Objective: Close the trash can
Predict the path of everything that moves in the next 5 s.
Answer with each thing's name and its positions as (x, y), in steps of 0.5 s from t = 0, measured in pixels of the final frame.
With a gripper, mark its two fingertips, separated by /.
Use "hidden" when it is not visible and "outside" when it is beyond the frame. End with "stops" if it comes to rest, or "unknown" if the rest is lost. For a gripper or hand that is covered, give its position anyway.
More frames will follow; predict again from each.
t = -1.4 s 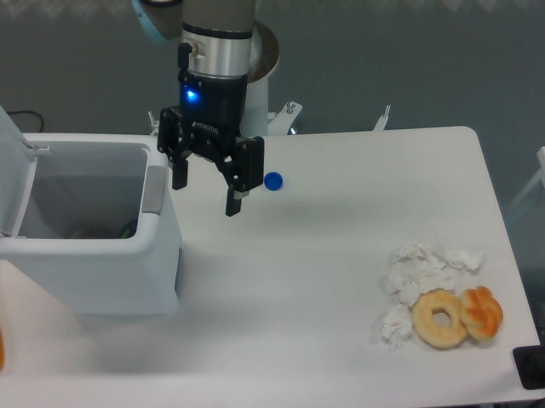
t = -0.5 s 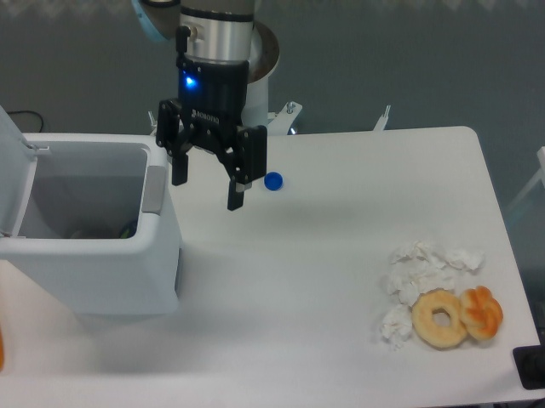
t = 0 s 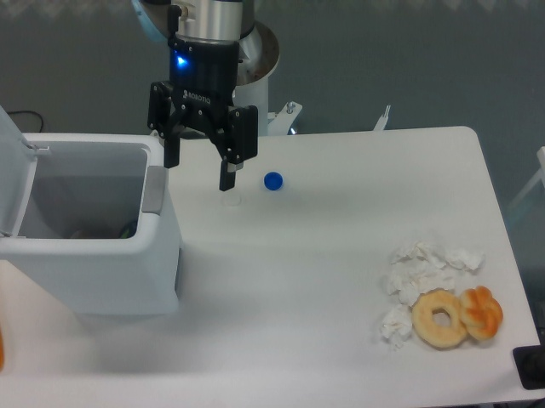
gripper: (223, 185)/(172, 164) (223, 184)/(171, 164) (220, 158)/(160, 143) (213, 125)/(144, 115) (177, 89)/(101, 73) (156, 55)/(72, 36) (75, 20)/outside (28, 26)/outside (18, 72)/outside outside outside

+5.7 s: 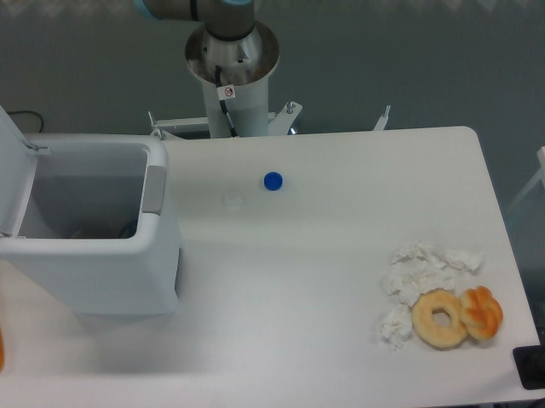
white trash can lid: (10, 168) (10, 168) (10, 168) (10, 161) (13, 153) (25, 163) (37, 174) (49, 182) (58, 183) (63, 185) (68, 187)
gripper: outside outside outside outside outside (7, 143)/outside (35, 160)/outside (75, 172)/(9, 144) (92, 179)/(30, 151) (105, 188)/(47, 160) (118, 201)/(61, 174)

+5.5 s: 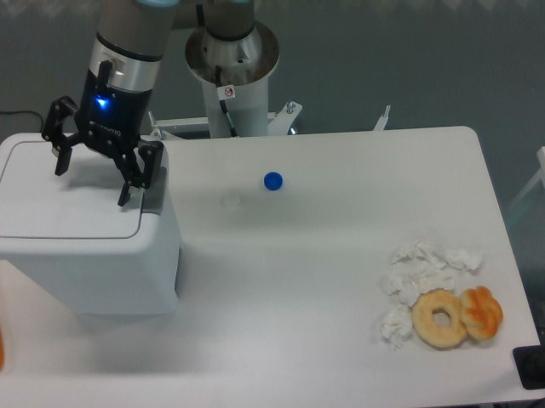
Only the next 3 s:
gripper: (121, 201)/(63, 173) (117, 200)/(59, 171) (118, 195)/(59, 167) (126, 185)/(66, 157) (133, 181)/(72, 154) (239, 178)/(177, 161) (340, 164)/(287, 147)

